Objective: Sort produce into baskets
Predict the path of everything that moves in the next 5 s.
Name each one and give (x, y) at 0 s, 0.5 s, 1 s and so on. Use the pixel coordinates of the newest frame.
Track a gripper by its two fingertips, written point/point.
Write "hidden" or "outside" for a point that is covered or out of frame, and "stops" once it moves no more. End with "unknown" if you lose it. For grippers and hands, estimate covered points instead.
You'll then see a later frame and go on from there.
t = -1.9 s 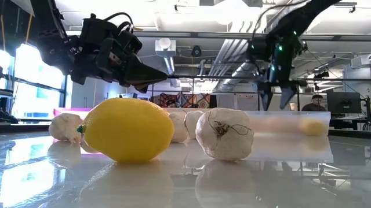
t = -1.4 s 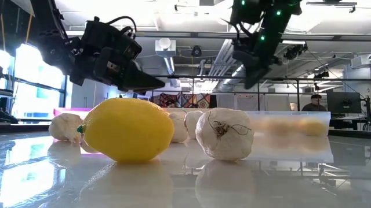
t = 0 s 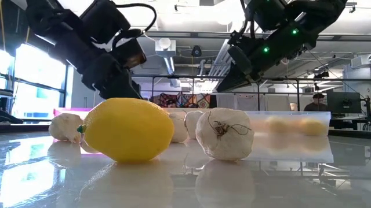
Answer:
robot's left gripper: (152, 116)/(148, 114) (153, 120)/(149, 121) (157, 117)/(155, 116) (157, 125)/(157, 125) (164, 135)/(159, 140) (162, 115)/(162, 115) (163, 113)/(160, 113) (168, 110)/(157, 110) (170, 124)/(160, 126) (174, 120)/(166, 121) (173, 122)/(164, 123)
robot's right gripper: (217, 91)/(217, 91) (217, 90)/(217, 90) (216, 91)/(216, 91) (216, 91)/(216, 91) (216, 91)/(216, 91) (207, 107)/(207, 107) (205, 104)/(204, 104) (203, 101)/(202, 102) (203, 102)/(202, 102) (206, 101)/(205, 102) (191, 113)/(193, 106)

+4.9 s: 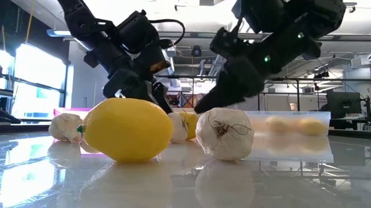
yellow lemon: (185, 125) (185, 125) (184, 121) (201, 98) (218, 74) (256, 86) (266, 101) (268, 107) stops
white garlic bulb: (173, 128) (173, 128) (165, 127) stops
robot's left gripper: (174, 120)/(165, 122) (173, 119)/(166, 119) (173, 119)/(166, 118) (176, 116)/(170, 116) (176, 103)/(173, 104) (169, 104)/(166, 103) (168, 106)/(165, 104) (167, 109)/(163, 108) (167, 109)/(163, 108) (167, 109)/(163, 108) (166, 111)/(160, 110)
robot's right gripper: (195, 111)/(197, 108) (192, 128)/(189, 110) (186, 129)/(184, 110) (181, 119)/(181, 106) (207, 71)/(210, 64) (253, 86)/(259, 82) (262, 101)/(269, 97) (263, 106)/(271, 104) (263, 108)/(272, 108) (263, 107)/(268, 105) (268, 109)/(267, 104)

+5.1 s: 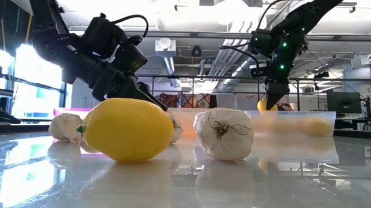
yellow lemon: (267, 107) (267, 122) (265, 124) stops
robot's left gripper: (165, 111)/(160, 111) (166, 111)/(161, 111) (166, 111)/(161, 111) (166, 111)/(161, 111) (154, 92)/(151, 90) (113, 96)/(110, 94) (90, 107)/(89, 107) (86, 110)/(87, 110) (90, 108)/(93, 115) (91, 110)/(96, 120) (87, 118)/(92, 129)
robot's right gripper: (268, 109)/(267, 105) (270, 118)/(269, 111) (267, 109)/(267, 104) (255, 92)/(256, 91) (250, 82)/(250, 82) (237, 78)/(237, 78) (228, 86)/(228, 86) (234, 92)/(234, 92) stops

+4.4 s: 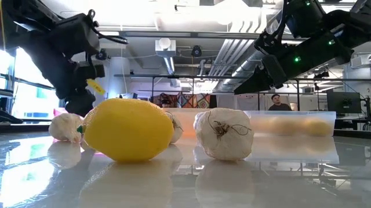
robot's left gripper: (91, 109)/(96, 119) (87, 117)/(91, 128) (91, 120)/(93, 128) (94, 128)/(95, 131) (97, 131)/(95, 134) (89, 126)/(83, 130) (91, 125)/(85, 128) (93, 123)/(89, 126) (107, 110)/(104, 115) (120, 110)/(113, 115) (121, 110)/(112, 116)
robot's right gripper: (234, 93)/(234, 93) (234, 93)/(234, 93) (234, 94)/(234, 94) (236, 96)/(236, 96) (236, 97)/(236, 97) (236, 97)/(236, 97) (237, 99)/(237, 99) stops

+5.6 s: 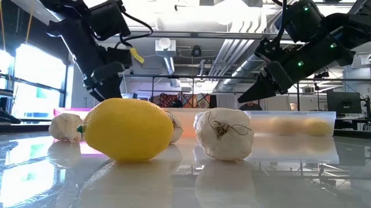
robot's left gripper: (116, 111)/(122, 112) (111, 113)/(120, 113) (111, 116)/(119, 115) (106, 118)/(109, 119) (113, 116)/(117, 116) (116, 109)/(118, 109) (125, 93)/(125, 93) (122, 97)/(127, 95) (116, 108)/(121, 111) (114, 114)/(119, 116) (118, 116)/(121, 120)

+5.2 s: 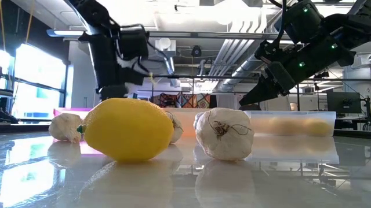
yellow lemon: hidden hidden hidden hidden hidden hidden hidden hidden hidden (187, 81) (241, 75)
robot's left gripper: (116, 119)/(118, 124) (120, 120)/(119, 124) (131, 121)/(131, 122) (132, 94)/(132, 94) (124, 88)/(124, 88) (123, 90)/(123, 90) stops
robot's right gripper: (239, 104)/(239, 104) (239, 104)/(239, 104) (236, 100)/(236, 100) (212, 82)/(212, 82) (162, 83)/(165, 81) (136, 97)/(145, 94) (143, 117)/(152, 113) (142, 120)/(150, 117) (137, 119)/(142, 118) (185, 74)/(186, 72) (238, 81)/(244, 78)

